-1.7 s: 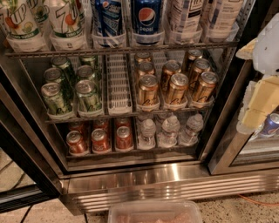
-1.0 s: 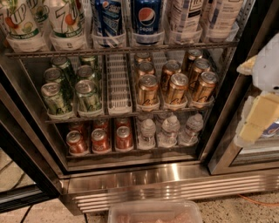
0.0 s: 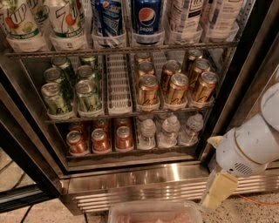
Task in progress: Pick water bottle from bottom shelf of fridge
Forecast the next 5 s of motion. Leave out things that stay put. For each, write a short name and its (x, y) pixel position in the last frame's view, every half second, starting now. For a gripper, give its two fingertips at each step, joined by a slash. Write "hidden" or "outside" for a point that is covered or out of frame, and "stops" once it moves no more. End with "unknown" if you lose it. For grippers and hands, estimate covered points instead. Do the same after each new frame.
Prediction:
yellow-fingered robot gripper: (204, 211)/(208, 140) (201, 217)/(206, 146) (190, 221)/(200, 155) (177, 221)/(194, 163) (170, 215)/(190, 162) (166, 204)/(191, 155) (163, 193)/(192, 149) (161, 184)/(193, 141) (161, 183)/(191, 140) (160, 181)/(191, 140) (156, 176)/(189, 139)

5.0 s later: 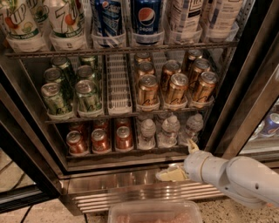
yellow-fingered robot gripper: (156, 176)/(189, 139) (157, 166)/(187, 137) (158, 159)/(187, 134) (159, 154)/(187, 133) (160, 155)/(189, 134) (160, 153)/(187, 135) (162, 150)/(183, 136) (160, 147)/(180, 133) (160, 145)/(180, 131) (159, 143)/(180, 129) (159, 141)/(180, 128)

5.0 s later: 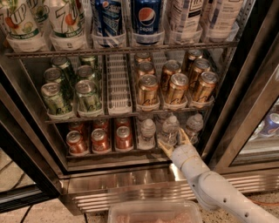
clear plastic water bottle: (169, 131) (169, 131) (169, 131) (168, 130) (168, 130) (167, 130) (166, 129) (165, 128) (168, 130) (171, 134) (174, 138)
yellow-fingered robot gripper: (159, 141)/(180, 128) (158, 139)/(180, 128) (157, 137)/(180, 127) (157, 136)/(179, 127) (158, 135)/(178, 128) (158, 134)/(176, 128) (157, 134)/(175, 127) (156, 133)/(174, 125) (159, 134)/(177, 127) (162, 138)/(181, 130) (165, 142)/(186, 134)

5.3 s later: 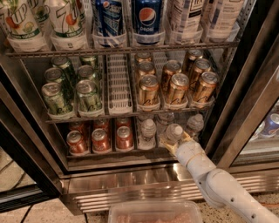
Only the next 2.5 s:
clear plastic water bottle: (171, 135) (167, 132) (169, 130) (170, 134) (167, 144) (163, 157)
clear plastic water bottle: (165, 122) (164, 122) (165, 125) (166, 128) (167, 130) (168, 132)
yellow-fingered robot gripper: (161, 140)/(182, 132) (157, 137)/(177, 128) (159, 139)/(177, 128) (159, 144)/(177, 132) (157, 155)/(174, 140) (153, 170)/(169, 151)

